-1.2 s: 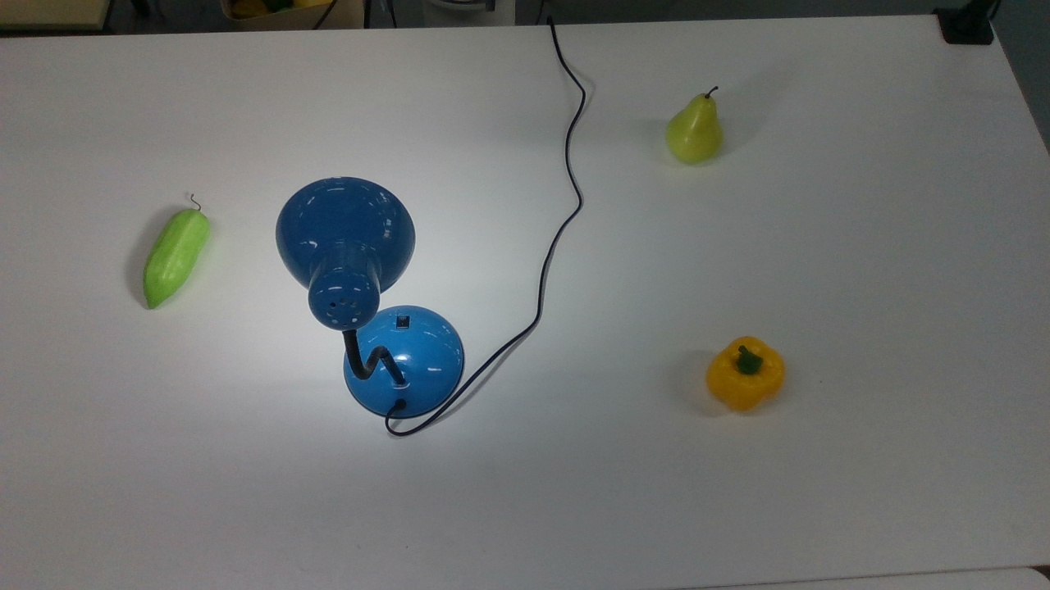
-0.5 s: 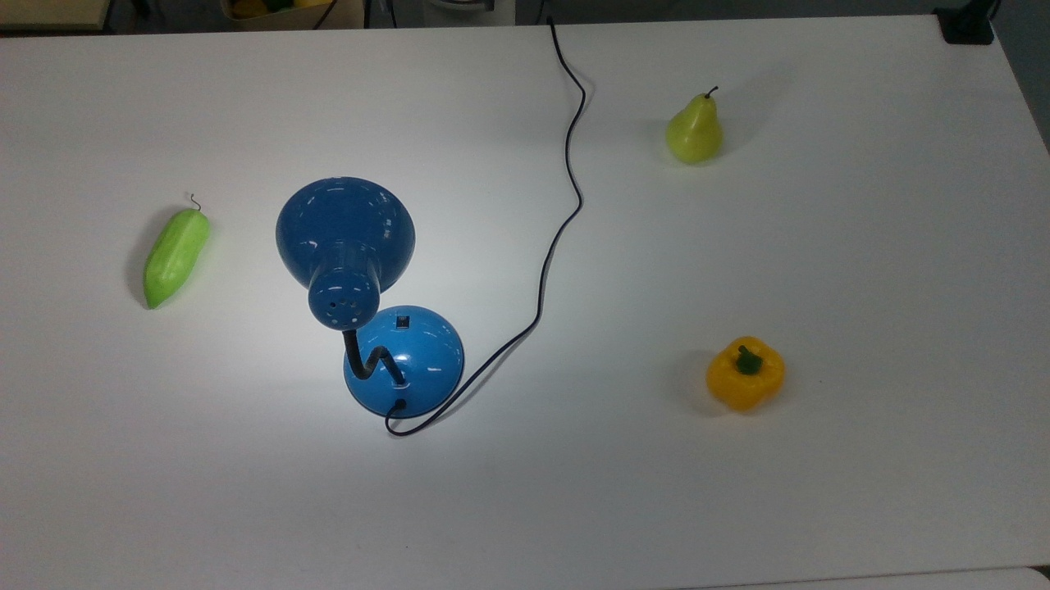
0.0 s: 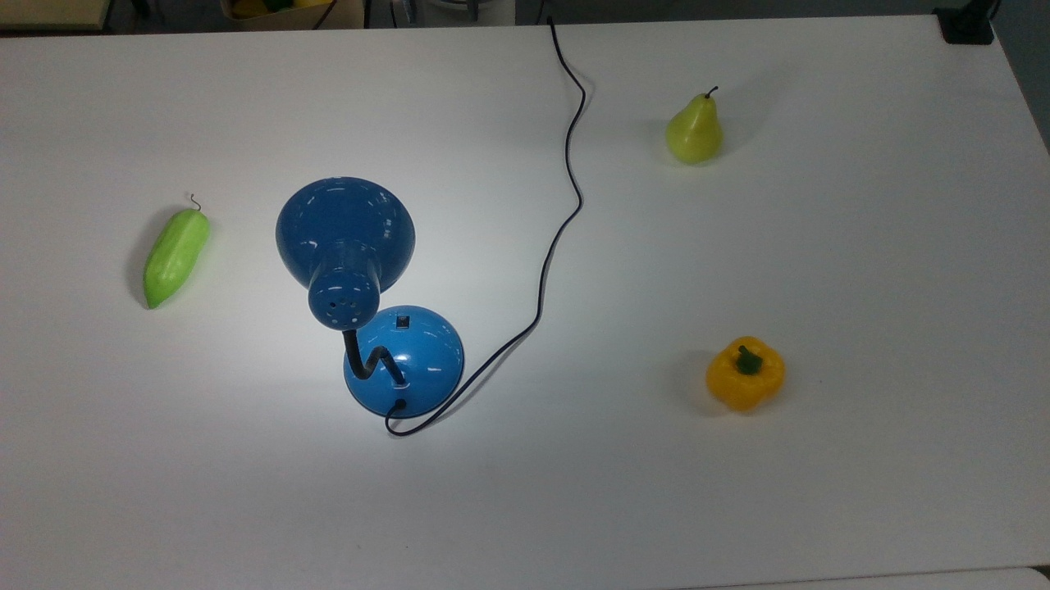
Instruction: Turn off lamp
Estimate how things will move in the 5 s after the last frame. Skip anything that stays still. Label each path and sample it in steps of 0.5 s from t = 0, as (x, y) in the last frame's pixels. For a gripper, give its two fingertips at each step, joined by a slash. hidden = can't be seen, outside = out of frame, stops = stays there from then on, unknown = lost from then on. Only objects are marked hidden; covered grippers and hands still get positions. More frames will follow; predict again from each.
black two-finger gripper: (413, 20)/(474, 18) (441, 24)/(450, 24) (442, 28)/(450, 28) (445, 39)/(453, 39) (448, 57)/(456, 56) (446, 108)/(455, 106) (444, 162)/(452, 161) (438, 214)/(444, 214) (408, 268)/(414, 268) (400, 301)/(406, 301) (399, 316)/(405, 316)

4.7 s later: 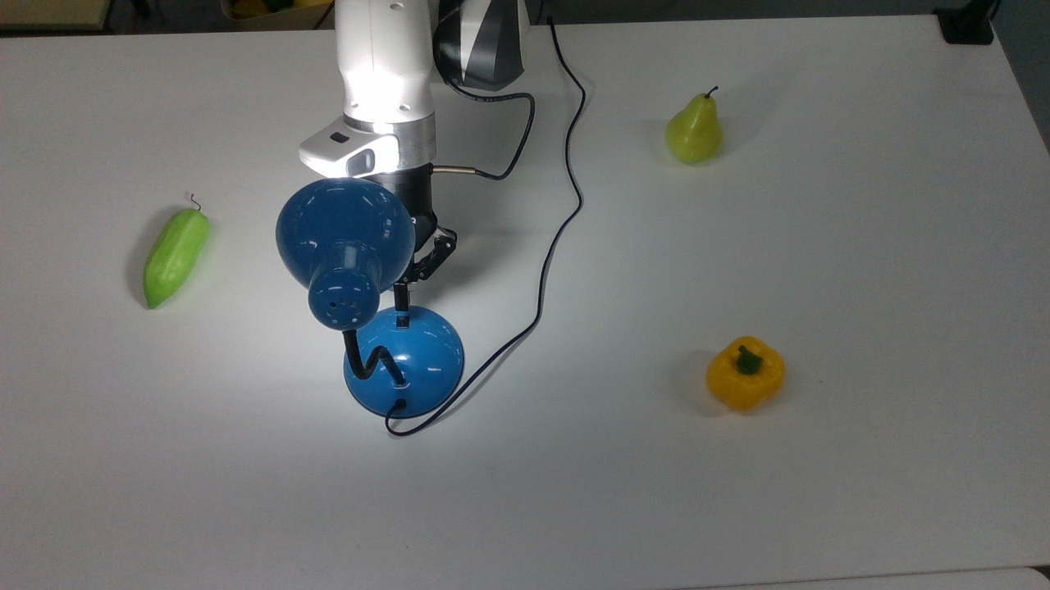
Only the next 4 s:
black two-finger gripper: (399, 310)/(405, 310) (399, 319)/(405, 319) (392, 321)/(398, 321) (389, 323)/(396, 323) (393, 317)/(399, 317) (382, 245)/(414, 243) (364, 121)/(438, 119) (367, 36)/(464, 36) (372, 29)/(474, 25)

